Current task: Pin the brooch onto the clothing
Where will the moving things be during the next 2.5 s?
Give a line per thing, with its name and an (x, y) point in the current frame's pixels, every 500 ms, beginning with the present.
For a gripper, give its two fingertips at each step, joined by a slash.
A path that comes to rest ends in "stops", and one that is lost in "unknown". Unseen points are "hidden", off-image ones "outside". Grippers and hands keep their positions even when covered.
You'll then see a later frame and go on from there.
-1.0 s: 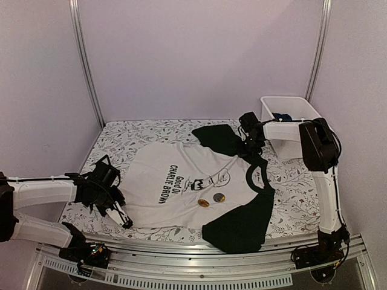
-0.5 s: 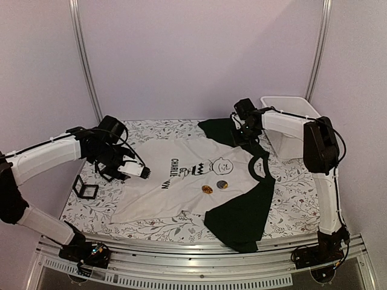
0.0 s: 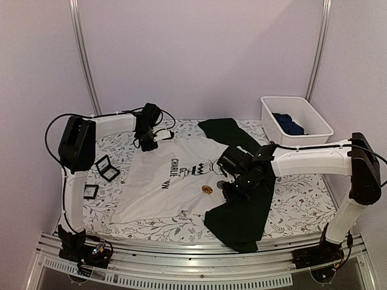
round orange brooch: (207, 189) (207, 196) stops
round blue-grey brooch: (222, 184) (223, 191) stops
robot's left gripper: (149, 142)/(151, 148) (147, 140)/(148, 147) (148, 135)/(151, 147) (131, 174)/(133, 184) (123, 191)/(125, 201) (123, 191)/(125, 202)
robot's right gripper: (230, 199)/(230, 199) (252, 245)/(252, 245) (263, 206)/(264, 207) (271, 191)/(271, 191) (270, 188)/(270, 188) (274, 197)/(274, 197)

